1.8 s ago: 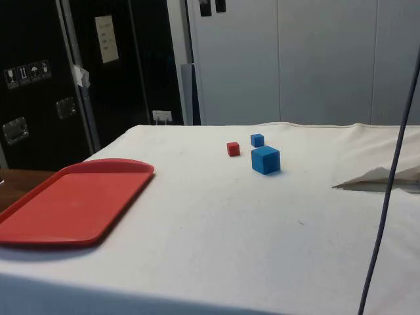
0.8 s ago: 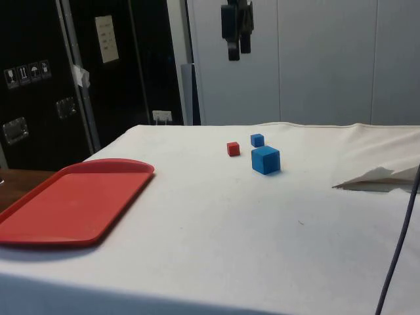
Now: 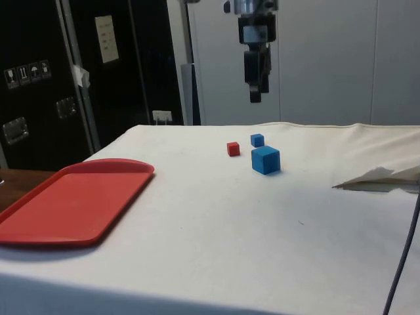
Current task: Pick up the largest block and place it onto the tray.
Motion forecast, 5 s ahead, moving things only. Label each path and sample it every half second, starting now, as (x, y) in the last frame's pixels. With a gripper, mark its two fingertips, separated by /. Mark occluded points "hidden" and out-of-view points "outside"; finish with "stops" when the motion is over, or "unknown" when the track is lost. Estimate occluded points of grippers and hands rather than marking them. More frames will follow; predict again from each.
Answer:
large blue block: (266, 160) (266, 160) (266, 160) (266, 160) (266, 160) (266, 160) (263, 158) (254, 149) (237, 136) (218, 125) (197, 114)
black robot gripper: (255, 101)/(264, 92) (257, 117)/(261, 106) (260, 131)/(260, 118) (264, 144)/(259, 129) (270, 153)/(262, 138) (275, 159)/(265, 146) (273, 158)/(264, 149) (264, 149)/(256, 140) (247, 136)/(240, 128) (228, 125)/(222, 118) (207, 114)/(202, 108)

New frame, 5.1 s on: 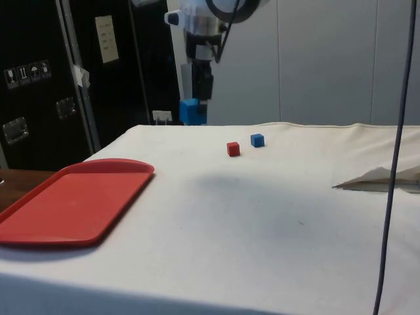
large blue block: (193, 112) (172, 109) (151, 108) (133, 113) (124, 122) (115, 131) (102, 149) (95, 170) (93, 176) (91, 181) (89, 186)
black robot gripper: (203, 112)/(198, 106) (181, 110)/(176, 103) (159, 109)/(156, 102) (140, 115)/(139, 107) (129, 123)/(130, 115) (120, 131)/(122, 124) (107, 149)/(108, 142) (100, 172)/(103, 163) (96, 177)/(100, 165) (93, 182)/(98, 167) (89, 182)/(95, 165)

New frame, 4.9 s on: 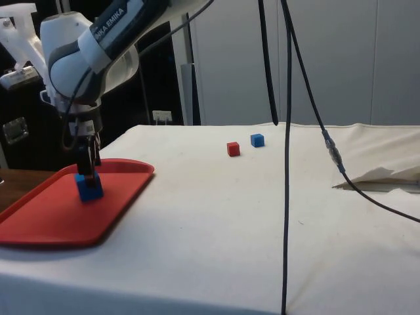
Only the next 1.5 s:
black robot gripper: (91, 186)/(96, 169) (83, 166)/(89, 150) (76, 148)/(84, 135) (78, 144)/(85, 130)

